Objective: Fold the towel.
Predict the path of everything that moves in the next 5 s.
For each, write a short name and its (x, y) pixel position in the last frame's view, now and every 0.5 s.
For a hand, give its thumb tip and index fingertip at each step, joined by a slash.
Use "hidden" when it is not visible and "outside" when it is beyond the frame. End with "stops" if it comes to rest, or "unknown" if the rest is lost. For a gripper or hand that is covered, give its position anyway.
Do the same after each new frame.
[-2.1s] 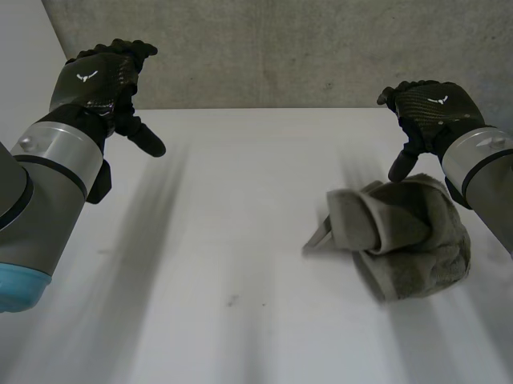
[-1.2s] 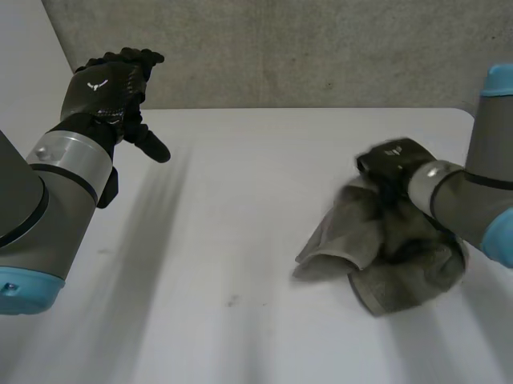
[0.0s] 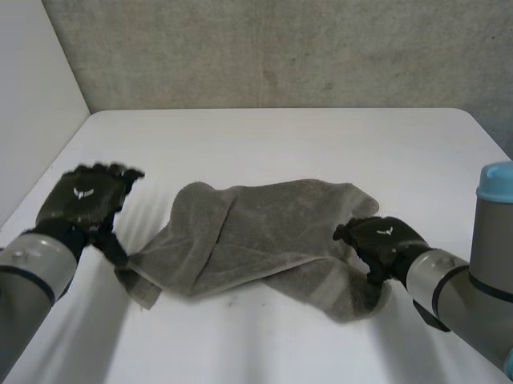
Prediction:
grey towel: (261, 244) (261, 244) (261, 244) (261, 244) (262, 244) (261, 244) (252, 192) (240, 126) (243, 160) (246, 193) (247, 199)
left hand: (124, 262)/(143, 174) (128, 294)/(152, 221) (128, 275)/(151, 214) (135, 274)/(157, 211) (145, 278)/(164, 209) (136, 258)/(147, 227) (125, 159)/(132, 141) (114, 42)/(120, 28) (128, 134)/(138, 117) (143, 226)/(157, 205) (143, 240)/(156, 218)
right hand: (370, 303)/(336, 237) (356, 301)/(344, 256) (356, 298)/(343, 259) (357, 288)/(343, 257) (358, 275)/(344, 254) (358, 275)/(345, 256) (366, 178)/(354, 159) (375, 58)/(366, 36) (376, 147)/(362, 121) (377, 236)/(359, 207) (365, 254)/(349, 219)

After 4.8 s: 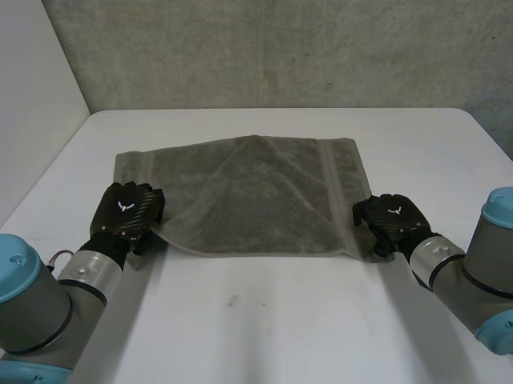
grey towel: (247, 199) (247, 198) (246, 194) (241, 188) (258, 193) (265, 199) (282, 246) (284, 229) (285, 218) stops
left hand: (144, 244)/(159, 222) (141, 234)/(152, 212) (139, 233)/(151, 211) (139, 238)/(150, 216) (151, 251)/(159, 222) (143, 259)/(153, 238) (108, 270)/(120, 253) (132, 217)/(141, 200) (147, 185)/(155, 168) (147, 183)/(159, 134) (139, 220)/(150, 148)
right hand: (377, 253)/(358, 223) (348, 256)/(337, 214) (358, 229)/(350, 205) (375, 214)/(365, 191) (418, 203)/(410, 181) (427, 210)/(418, 190) (471, 278)/(440, 255) (427, 224)/(408, 206) (398, 191)/(388, 174) (410, 176)/(400, 134) (431, 228)/(416, 176)

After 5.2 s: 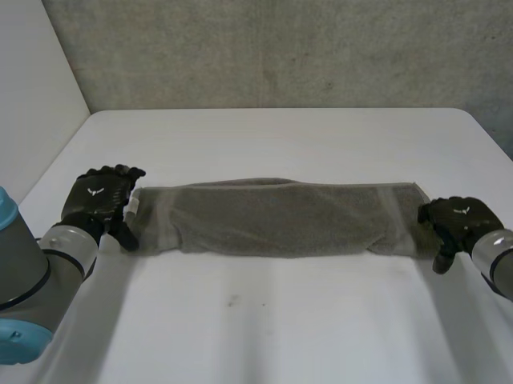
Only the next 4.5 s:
grey towel: (285, 219) (287, 219) (312, 221) (338, 225) (316, 227) (295, 229) (286, 229) (288, 229) (262, 239) (267, 240)
left hand: (135, 246)/(143, 173) (136, 252)/(146, 178) (138, 256)/(148, 183) (147, 255)/(158, 180) (169, 248)/(183, 171) (191, 240)/(207, 162) (201, 238)/(216, 160) (191, 241)/(199, 163) (185, 228)/(191, 148) (224, 220)/(232, 138)
right hand: (438, 270)/(421, 220) (450, 248)/(437, 229) (465, 238)/(453, 217) outside outside outside (373, 266)/(352, 219) (354, 250)/(336, 223) (237, 281)/(213, 252) (311, 230)/(287, 157)

